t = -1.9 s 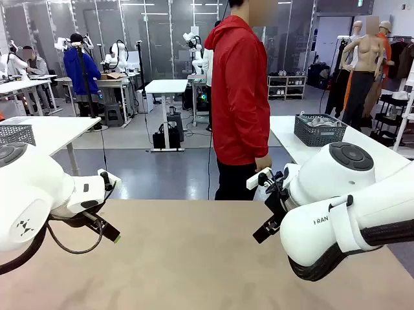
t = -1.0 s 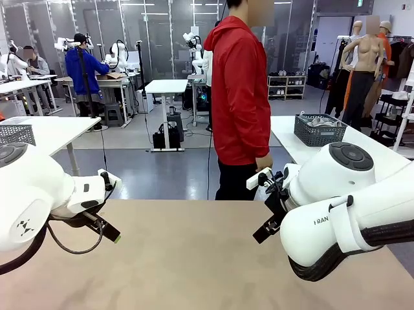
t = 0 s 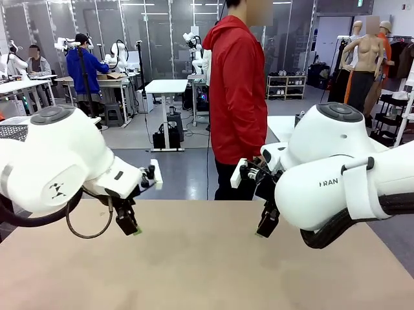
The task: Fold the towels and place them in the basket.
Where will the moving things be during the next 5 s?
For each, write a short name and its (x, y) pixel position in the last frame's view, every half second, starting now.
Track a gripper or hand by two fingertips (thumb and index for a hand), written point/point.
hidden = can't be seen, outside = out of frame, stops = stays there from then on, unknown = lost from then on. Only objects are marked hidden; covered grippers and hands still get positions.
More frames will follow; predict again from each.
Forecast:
hand on the left: (267, 167)/(263, 172) outside outside outside outside outside outside (266, 163)/(261, 167) (261, 160)/(257, 163) (262, 158)/(257, 162) (265, 161)/(260, 165)
robot's left gripper: (138, 231)/(133, 205) (136, 245)/(143, 216) (135, 243)/(145, 216) (134, 244)/(145, 217) (134, 242)/(144, 215) (97, 185)/(112, 164) (46, 152)/(68, 135) (38, 152)/(61, 137) (41, 151)/(63, 137) (15, 104)/(39, 98) (1, 74)/(22, 72)
robot's right gripper: (268, 209)/(258, 235) (256, 215)/(257, 245) (249, 225)/(253, 254) (249, 225)/(253, 254) (248, 228)/(255, 256) (296, 192)/(312, 216) (351, 142)/(365, 163) (366, 138)/(379, 157) (368, 138)/(381, 157) outside outside

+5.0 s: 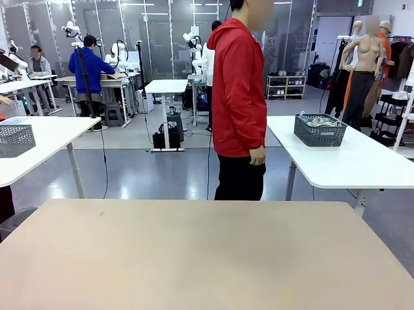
dark gray plastic basket: (320, 130) (320, 130) (319, 130) (319, 117) (322, 94) (326, 83) (328, 88) (328, 117) (349, 133) (370, 148) (379, 154)
green towel: hidden hidden hidden hidden (307, 89) (300, 104) (296, 116) (296, 116) hidden hidden (296, 116)
gray towel: hidden hidden hidden hidden (299, 110) (306, 115) (303, 123) stops
beige towel: (320, 125) (320, 125) (319, 125) (318, 112) (305, 114) (295, 126) stops
green towel: hidden hidden hidden hidden (302, 100) (298, 112) (299, 118) hidden hidden hidden (299, 118)
hand on the left: (265, 161)/(260, 165) (304, 140)/(301, 147) (326, 126)/(325, 135) (328, 107)/(329, 117) (328, 87)/(330, 95) (331, 79)/(334, 84) (332, 84)/(335, 90) (319, 111)/(323, 117) (293, 136)/(294, 141) (268, 162)/(264, 166) (273, 171)/(268, 175)
hand on the right: outside outside outside (303, 90)/(307, 93) (303, 82)/(307, 85) (305, 75)/(312, 80) (312, 79)/(317, 83) (320, 99)/(325, 102) (328, 109)/(332, 114) (336, 119)/(338, 125) (319, 117)/(322, 120)
robot's left gripper: (1, 74)/(22, 72) outside/(18, 72) outside/(17, 73) outside/(18, 73) outside/(18, 73) outside/(18, 73) outside/(17, 72) (2, 80)/(20, 75) (2, 86)/(20, 80) stops

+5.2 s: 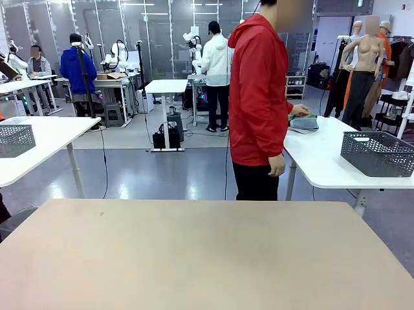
green towel: (296, 116) (295, 116) (294, 116) (298, 107) (280, 118) (244, 147) (220, 162) (203, 169) (176, 207) (179, 261) (179, 266)
hand on the left: (283, 170)/(278, 175) (280, 170)/(274, 175) (272, 174)/(267, 178) (269, 156)/(265, 162) (258, 135)/(255, 141) (240, 119)/(238, 126) (211, 123)/(210, 129) (173, 139)/(174, 145) (132, 139)/(133, 152) (140, 208)/(141, 220) (152, 208)/(152, 217)
hand on the right: (305, 113)/(310, 114) (291, 108)/(296, 110) (290, 110)/(296, 112) (291, 94)/(298, 93) (270, 98)/(278, 97) (237, 117)/(242, 121) (226, 130)/(230, 136) (230, 139)/(234, 145) (229, 137)/(233, 143) (229, 210)/(233, 216) (239, 212)/(246, 219)

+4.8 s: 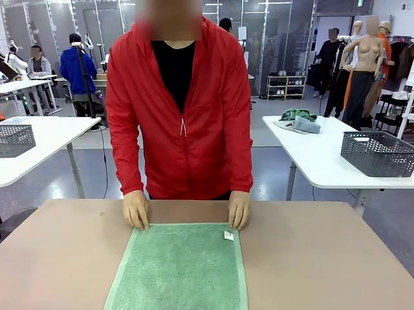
hand on the left: (146, 218)/(147, 228) (161, 194)/(159, 201) (183, 190)/(180, 196) (216, 184)/(212, 191) (258, 160)/(254, 167) outside outside outside outside outside (309, 100)/(309, 109)
hand on the right: (230, 222)/(234, 229) (252, 197)/(263, 204) (253, 177)/(262, 183) (256, 162)/(261, 166) outside outside outside outside outside outside (301, 96)/(305, 100)
robot's left gripper: (2, 87)/(20, 81) (2, 87)/(20, 81) (2, 87)/(20, 81) (5, 83)/(23, 77) (62, 90)/(73, 78) (100, 157)/(107, 143) (102, 169)/(110, 154) (102, 169)/(110, 154) (113, 186)/(122, 169) (125, 235)/(137, 212) (111, 272)/(128, 244)
robot's right gripper: outside outside outside outside (342, 88)/(354, 102) (290, 165)/(292, 179) (289, 179)/(291, 196) (290, 178)/(291, 195) (279, 195)/(281, 213) (258, 237)/(261, 263) (249, 269)/(250, 299)

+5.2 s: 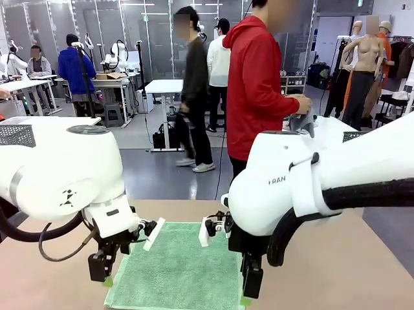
gray towel: (302, 120) (301, 119) (301, 123) (302, 123) (307, 121) (349, 108) (317, 142) (314, 142) stops
hand on the left: (309, 100)/(309, 109) (310, 96)/(310, 104) (315, 94)/(315, 102) (327, 94)/(327, 101) (340, 96)/(341, 103) (345, 89)/(348, 96) (309, 141)/(307, 150) (304, 139)/(302, 149) (304, 135)/(301, 144) (320, 123)/(319, 131) (333, 129)/(331, 136)
hand on the right: (301, 96)/(305, 100) (298, 92)/(303, 96) outside outside (313, 88)/(316, 91) (319, 85)/(326, 88) outside outside outside outside (289, 127)/(293, 129)
robot's left gripper: (109, 284)/(127, 255) (106, 299)/(123, 267) (106, 299)/(124, 268) (105, 307)/(123, 276) outside/(125, 284) outside/(126, 286) outside/(124, 286) outside/(123, 290) outside/(123, 291) outside/(122, 293) (113, 308)/(120, 292)
robot's right gripper: (245, 277)/(244, 308) (237, 286)/outside (237, 283)/outside (237, 287)/outside (237, 296)/outside (238, 299)/outside (239, 301)/outside (240, 302)/outside (239, 303)/outside (239, 303)/outside (240, 303)/outside

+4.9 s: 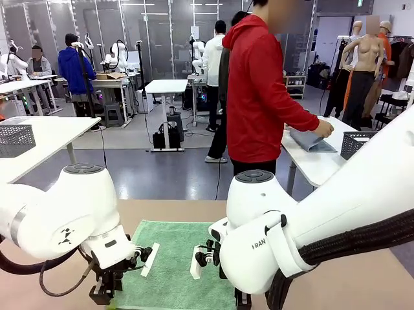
gray towel: (312, 141) (313, 142) (314, 142) (313, 140) (310, 135) (309, 130) (310, 135) (310, 139) stops
hand on the left: (332, 128)/(331, 134) (333, 134)/(334, 139) (330, 139)/(337, 141) (309, 136)/(313, 143) (294, 139)/(292, 147) (287, 143)/(284, 151) (285, 143)/(282, 151) (284, 143)/(281, 151) (284, 142)/(281, 150) (291, 138)/(288, 146) (303, 136)/(299, 144)
hand on the right: (289, 127)/(293, 129) (290, 127)/(294, 129) outside (297, 121)/(301, 125) (298, 115)/(305, 114) (304, 109)/(312, 108) (310, 121)/(315, 121) (311, 134)/(316, 134) (307, 140)/(312, 142) (303, 135)/(307, 136) (298, 127)/(303, 128)
robot's left gripper: (113, 308)/(120, 292) (114, 307)/(120, 294) (116, 301)/(117, 300) (116, 302)/(116, 301) (118, 278)/(118, 278) (114, 269)/(114, 268) (113, 271)/(115, 266) (114, 295)/(117, 287) (113, 307)/(117, 298) outside/(116, 299) outside/(116, 300)
robot's right gripper: (240, 303)/outside (240, 305)/outside (240, 309)/outside (240, 309)/outside (239, 302)/(239, 305) (238, 292)/(238, 294) stops

